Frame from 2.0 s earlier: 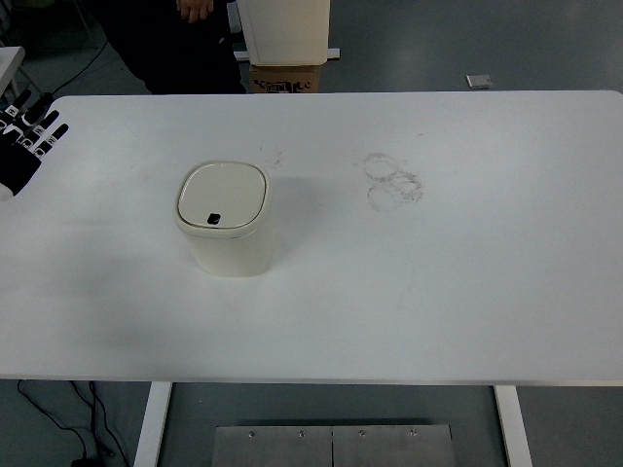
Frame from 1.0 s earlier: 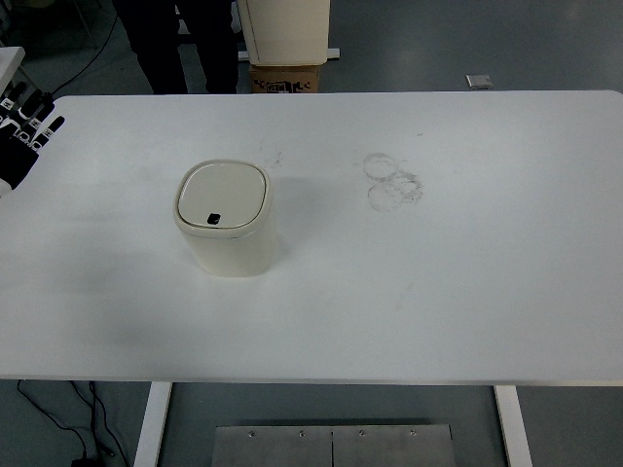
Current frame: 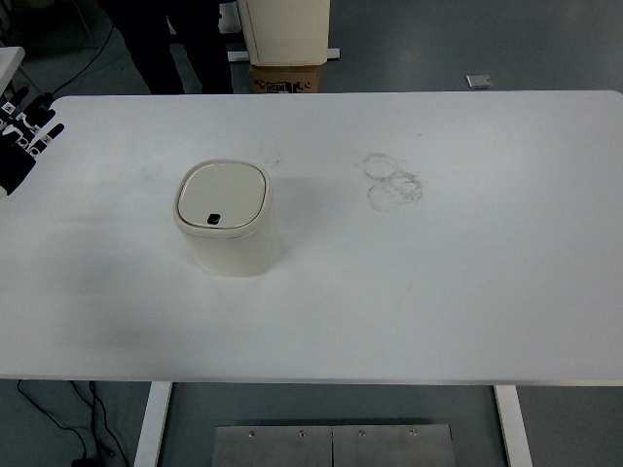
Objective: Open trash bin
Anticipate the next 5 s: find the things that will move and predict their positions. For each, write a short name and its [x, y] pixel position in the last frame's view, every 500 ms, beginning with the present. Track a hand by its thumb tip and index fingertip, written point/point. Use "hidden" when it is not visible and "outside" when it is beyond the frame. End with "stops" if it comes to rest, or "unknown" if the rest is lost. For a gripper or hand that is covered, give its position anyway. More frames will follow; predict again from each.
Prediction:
black and white robot hand: [52, 112]/[62, 125] [37, 105]/[47, 119] [28, 78]/[39, 92] [86, 78]/[95, 89] [147, 121]/[152, 99] [168, 161]/[174, 127] [179, 208]/[192, 164] [187, 234]/[205, 185] [175, 246]/[193, 199] [180, 250]/[199, 202] [185, 253]/[203, 204]

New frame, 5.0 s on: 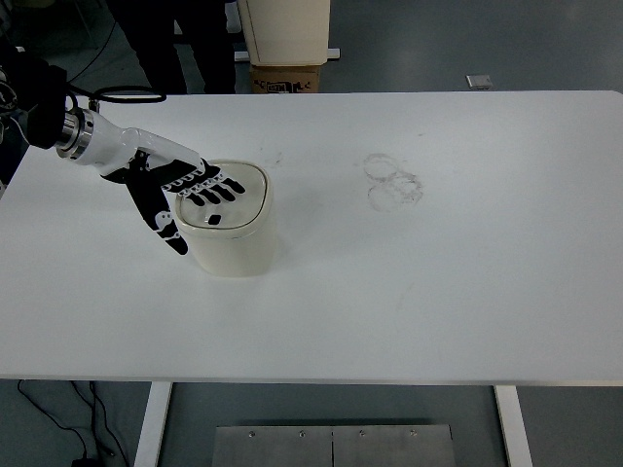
cream trash bin lid: [222, 195] [222, 195] [222, 195] [222, 195] [223, 196] [223, 196] [220, 149] [221, 141] stops
black and white robot hand: [185, 253]/[203, 204] [185, 254]/[203, 205] [185, 254]/[203, 205] [184, 246]/[202, 199] [191, 252]/[209, 204] [192, 253]/[210, 205] [188, 181]/[201, 131] [161, 108]/[180, 93] [97, 60]/[107, 60] [51, 65]/[58, 79] [44, 87]/[53, 100]

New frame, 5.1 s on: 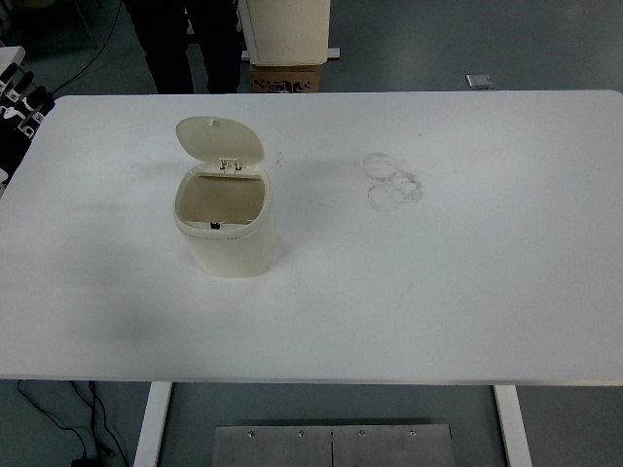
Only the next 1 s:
black and white robot hand: [43, 91]/[53, 103] [52, 109]/[63, 121] [53, 120]/[62, 133]

